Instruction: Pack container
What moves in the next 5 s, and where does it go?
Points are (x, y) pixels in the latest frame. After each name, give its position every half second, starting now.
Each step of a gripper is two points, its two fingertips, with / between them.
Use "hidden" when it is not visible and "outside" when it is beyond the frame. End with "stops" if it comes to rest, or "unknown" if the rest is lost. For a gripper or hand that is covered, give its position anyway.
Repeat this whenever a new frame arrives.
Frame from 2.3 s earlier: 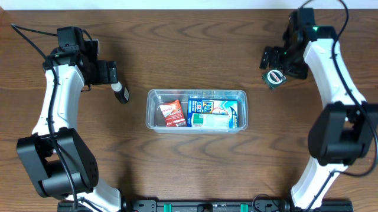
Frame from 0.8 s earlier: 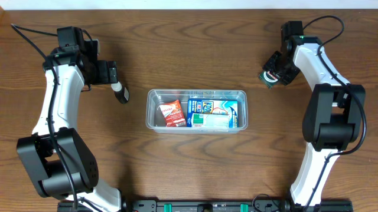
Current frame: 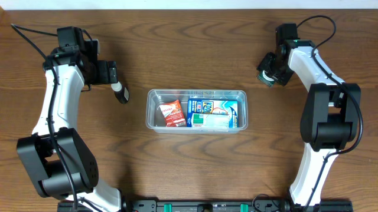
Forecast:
small dark green box with round white label: (268, 77) (268, 75) (266, 75) (234, 85) (202, 95) (169, 105) (172, 111) (172, 110) stops
robot's right gripper: (263, 70)/(277, 80) (262, 69)/(278, 77) (262, 70)/(274, 76) (243, 51)/(254, 54) (193, 66)/(204, 63) (167, 105)/(179, 97) (168, 111)/(180, 104) (164, 115)/(182, 105) (165, 110)/(182, 100) (177, 104)/(191, 97) (185, 100)/(196, 94)

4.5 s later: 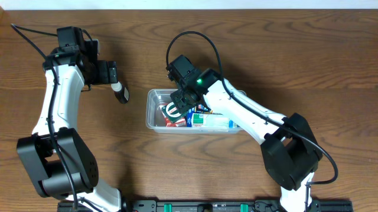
small dark green box with round white label: (174, 111) (174, 108) (173, 109) (171, 110) (167, 110) stops
robot's right gripper: (177, 104)/(191, 97) (185, 100)/(196, 94) (188, 102)/(199, 97) (181, 108)/(189, 104) (178, 111)/(187, 106) (181, 109)/(190, 104) (185, 107)/(186, 106) (184, 104)/(184, 104) (184, 103)/(184, 103) (183, 107)/(183, 107) (178, 109)/(178, 109)

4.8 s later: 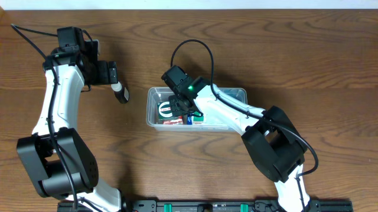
small dark green box with round white label: (167, 110) (162, 111) (158, 111) (154, 111) stops
small dark bottle with white cap: (120, 93) (120, 93) (120, 93) (120, 93) (120, 93) (120, 93) (120, 93) (122, 93) (131, 92) (140, 90) (165, 100)
clear plastic container: (197, 109) (194, 109) (191, 109) stops
red medicine packet: (171, 113) (167, 113) (162, 113) (158, 114) stops
robot's left gripper: (88, 68)/(116, 67) (88, 68)/(116, 67) (88, 68)/(116, 67) (88, 69)/(116, 67) (94, 79)/(122, 75) (97, 76)/(124, 72) (107, 77)/(125, 75) (113, 76)/(120, 75) (108, 72)/(115, 71) (134, 69)/(142, 70) (165, 79)/(173, 79)
robot's right gripper: (181, 109)/(181, 109) (173, 111)/(173, 111) (166, 110)/(184, 108) (166, 102)/(188, 98) (214, 68)/(238, 69) (250, 63)/(274, 69) (256, 67)/(280, 73) (257, 65)/(282, 72) (265, 63)/(291, 71) (277, 58)/(302, 68) (283, 59)/(309, 70)

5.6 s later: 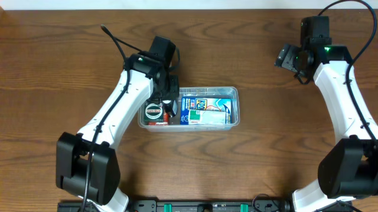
robot's left gripper: (171, 88)/(178, 88) (175, 88)/(182, 88) (177, 88)/(184, 88) (176, 92)/(183, 92) (172, 93)/(188, 92) (170, 88)/(191, 86) (128, 76)/(164, 76) (110, 87)/(148, 86) (110, 87)/(148, 86) (75, 85)/(115, 75) (48, 92)/(84, 78)
robot's right gripper: (283, 59)/(309, 70) (283, 59)/(309, 70) (283, 60)/(309, 71) (283, 60)/(309, 71) (283, 60)/(309, 71) (283, 60)/(309, 71) (285, 49)/(313, 61) (309, 38)/(337, 53) stops

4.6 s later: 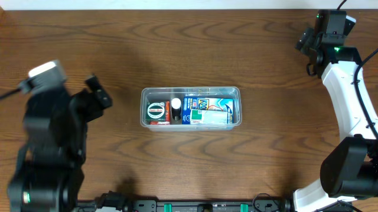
robot's left gripper: (57, 80)/(97, 65) (56, 97)/(91, 84) (80, 115)/(112, 108) (86, 119)/(119, 114) stops
robot's right gripper: (311, 39)/(339, 54) (311, 39)/(338, 54) (311, 39)/(339, 54) (311, 39)/(338, 54) (311, 39)/(338, 54) (311, 39)/(338, 54) (304, 34)/(337, 48) (299, 46)/(335, 55) (282, 100)/(313, 101) (278, 114)/(308, 116) (278, 118)/(308, 119)

